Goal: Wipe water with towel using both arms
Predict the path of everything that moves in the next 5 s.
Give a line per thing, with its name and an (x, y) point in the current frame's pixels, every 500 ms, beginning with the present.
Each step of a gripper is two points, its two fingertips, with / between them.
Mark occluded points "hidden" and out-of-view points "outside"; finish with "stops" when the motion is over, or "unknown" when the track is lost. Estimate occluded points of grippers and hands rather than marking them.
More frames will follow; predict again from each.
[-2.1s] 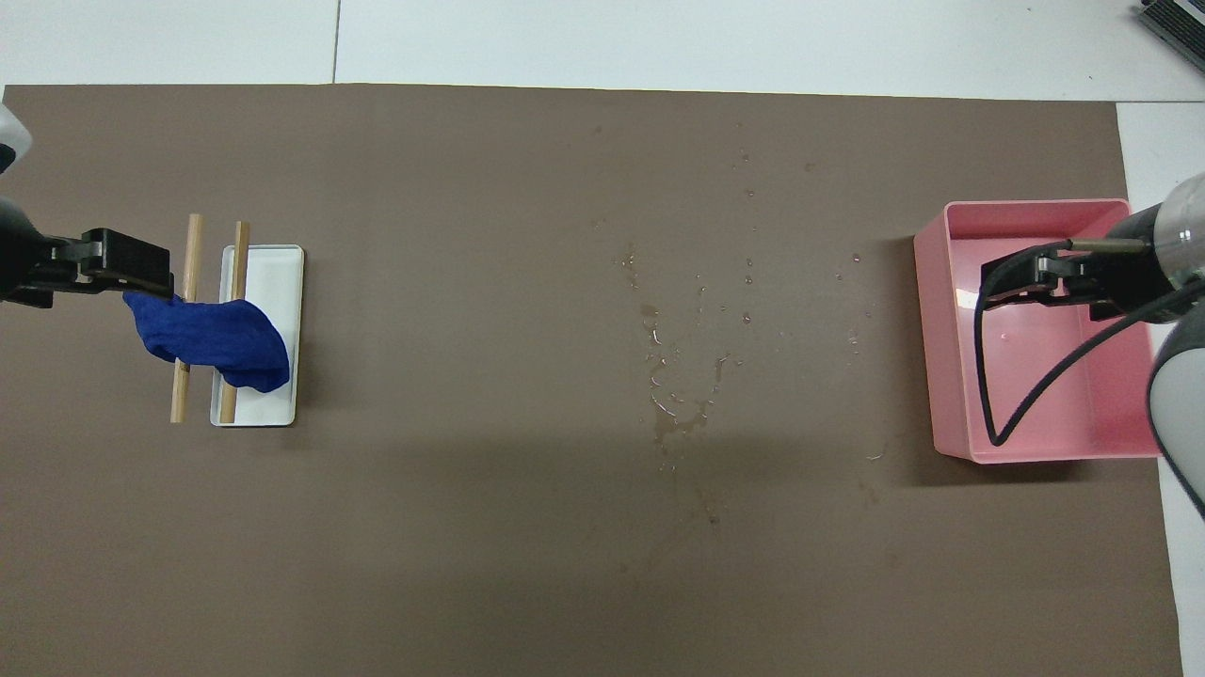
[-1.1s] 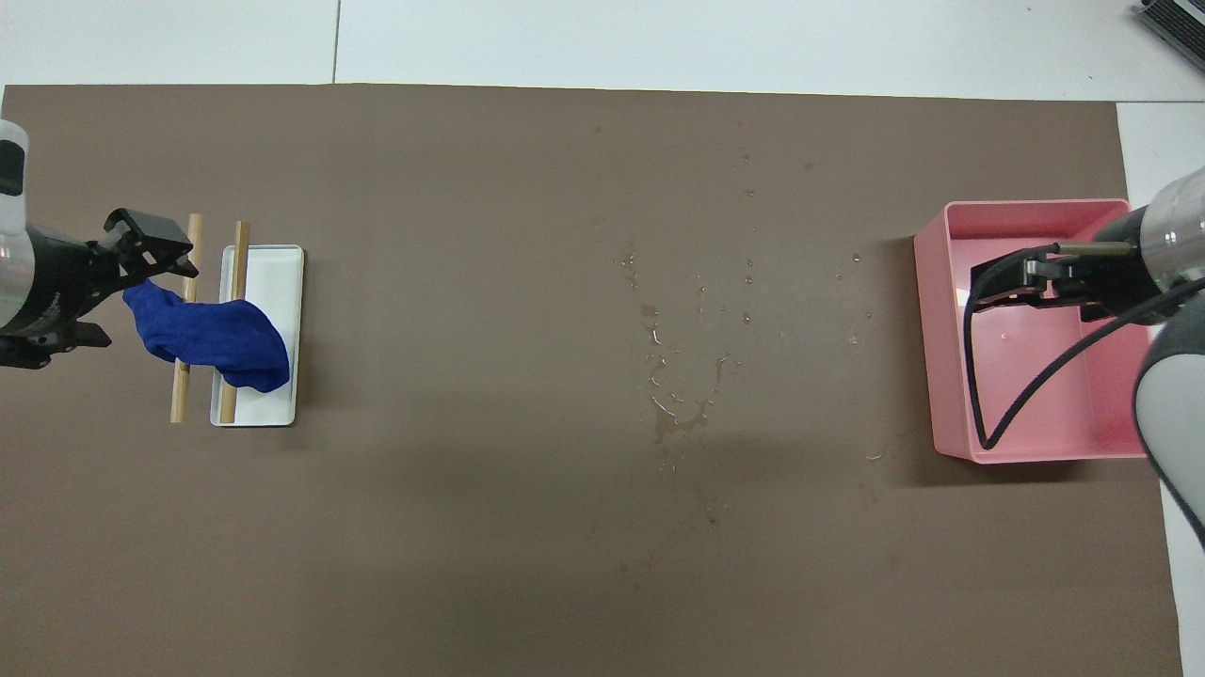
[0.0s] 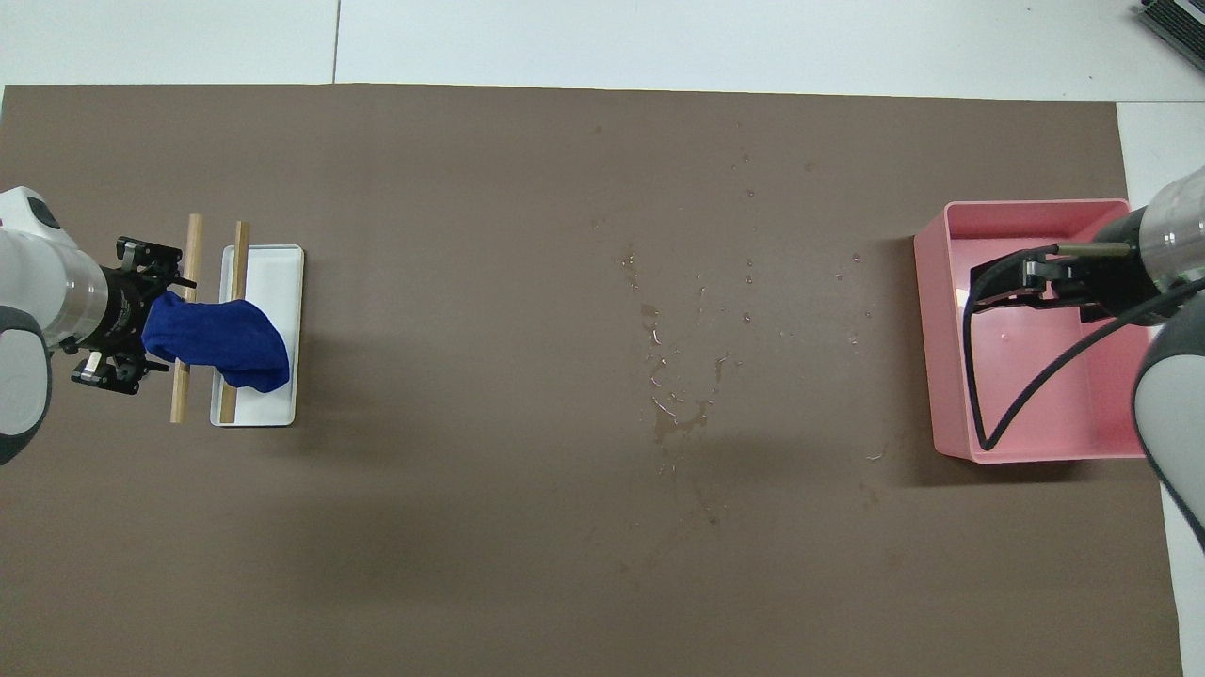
blue towel: (215, 338) (223, 340) (230, 339) (268, 323) (331, 294) (530, 328) (714, 372) (760, 364) (762, 341) stops
robot's left gripper: (181, 283)/(157, 360) (190, 287)/(167, 361) (194, 314)/(185, 341) (222, 301)/(212, 320) (294, 275)/(290, 297) (533, 321)/(531, 344) (693, 373)/(692, 399) (773, 354)/(776, 382) (759, 320)/(763, 349) stops
robot's right gripper: (1081, 311)/(977, 303) (1081, 311)/(977, 303) (1081, 311)/(977, 303) (1081, 311)/(977, 303) (1032, 324)/(935, 297) (914, 341)/(839, 273) (818, 359)/(770, 263) (788, 379)/(754, 277) (799, 406)/(761, 304) (785, 410)/(746, 311) (760, 365)/(751, 342)

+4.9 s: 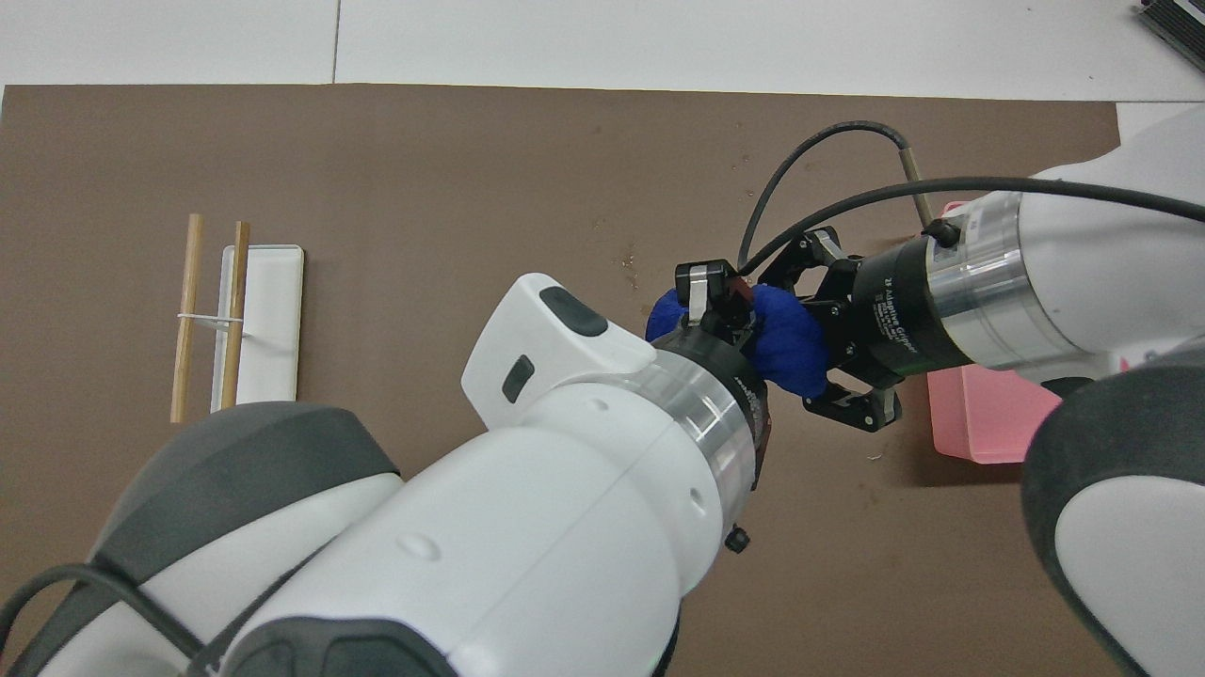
blue towel: (759, 337) (753, 318) (749, 344) (720, 248) (739, 187) (759, 182) (746, 199) (708, 213) (688, 218) (665, 224) (668, 232)
robot's left gripper: (757, 319)/(761, 347) (705, 262)/(718, 322) (552, 185)/(579, 304) (351, 175)/(356, 287) (236, 201)/(198, 303) (209, 262)/(125, 334) (171, 268)/(74, 320) (129, 321)/(12, 324) (120, 347)/(4, 340) stops
robot's right gripper: (762, 374)/(749, 336) (756, 343)/(752, 331) (765, 317)/(762, 305) (761, 216)/(758, 206) (760, 133)/(756, 125) (816, 135)/(811, 129) (769, 173)/(764, 168) (679, 214)/(673, 210) (664, 221)/(659, 217) (620, 242)/(614, 238) (622, 258)/(618, 253)

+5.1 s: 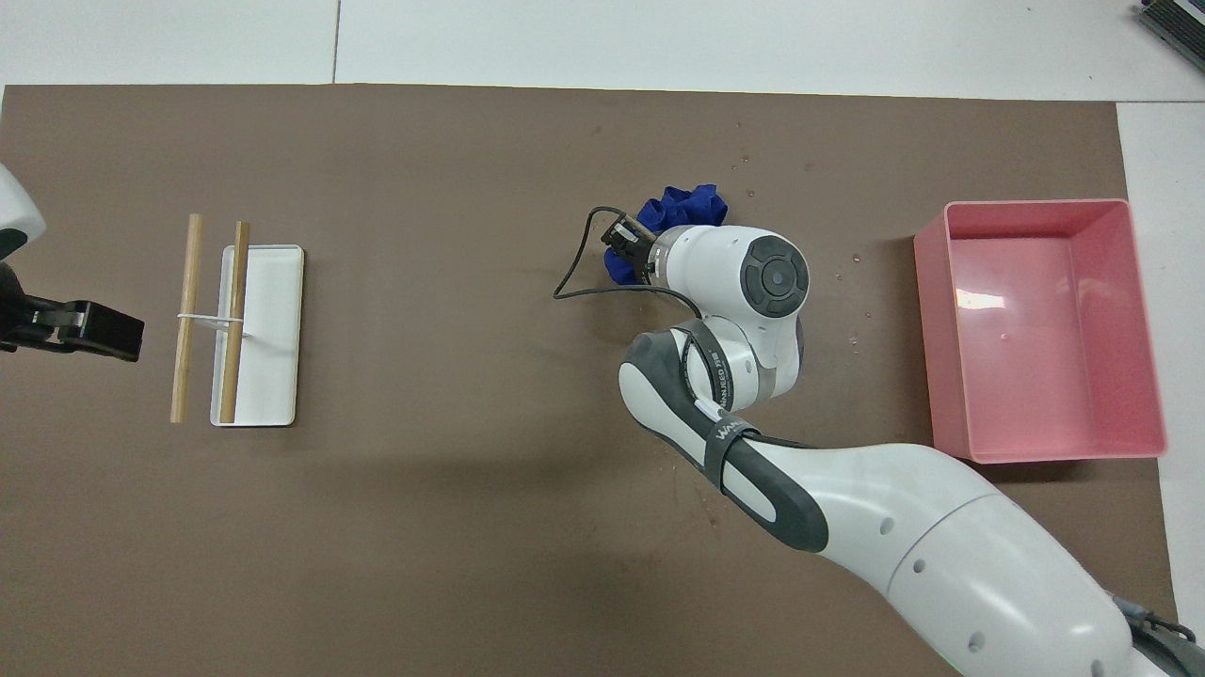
blue towel: (668, 233) (681, 269) (688, 329) (690, 380) (691, 384) (691, 384) (699, 386) (728, 394) (746, 394) (820, 383) (1002, 360)
robot's left gripper: (127, 347)/(12, 339) (124, 346)/(8, 339) (119, 341)/(4, 334) (121, 321)/(6, 314) (123, 322)/(9, 316) (132, 320)/(19, 318) (151, 311)/(42, 321) stops
robot's right gripper: (623, 261)/(619, 256) (642, 312)/(637, 308) (656, 385)/(651, 380) (660, 445)/(654, 441) (660, 445)/(654, 442) (660, 445)/(654, 442) (666, 447)/(660, 443) (732, 456)/(732, 456) (758, 451)/(758, 451) (861, 381)/(861, 381) (1054, 344)/(1054, 344)

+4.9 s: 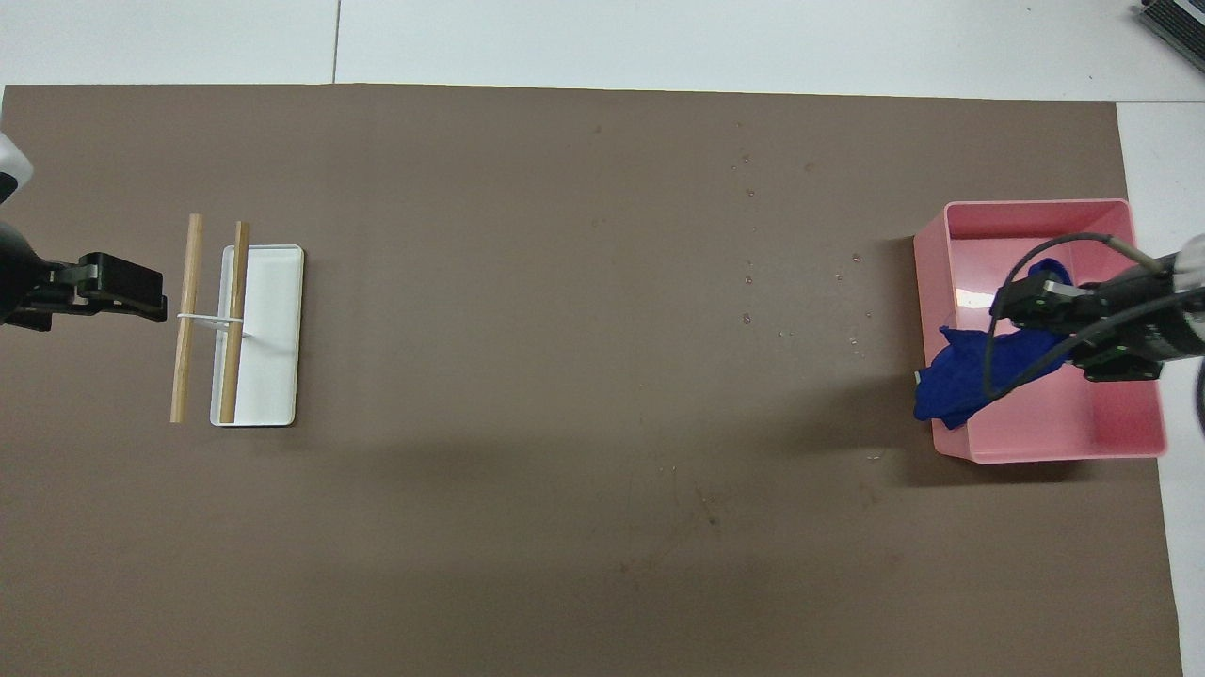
blue towel: (987, 361) (1072, 357) (1147, 332) (1059, 363) (1026, 367) (1011, 365) stops
robot's right gripper: (1013, 346)/(1013, 346) outside outside (1118, 353)/(1118, 353) (1046, 333)/(1025, 330) (1138, 311)/(1056, 301) (1073, 304)/(976, 294) (1067, 284)/(959, 278) (1115, 297)/(1004, 285) (1143, 342)/(1030, 332) (1138, 351)/(1026, 341)

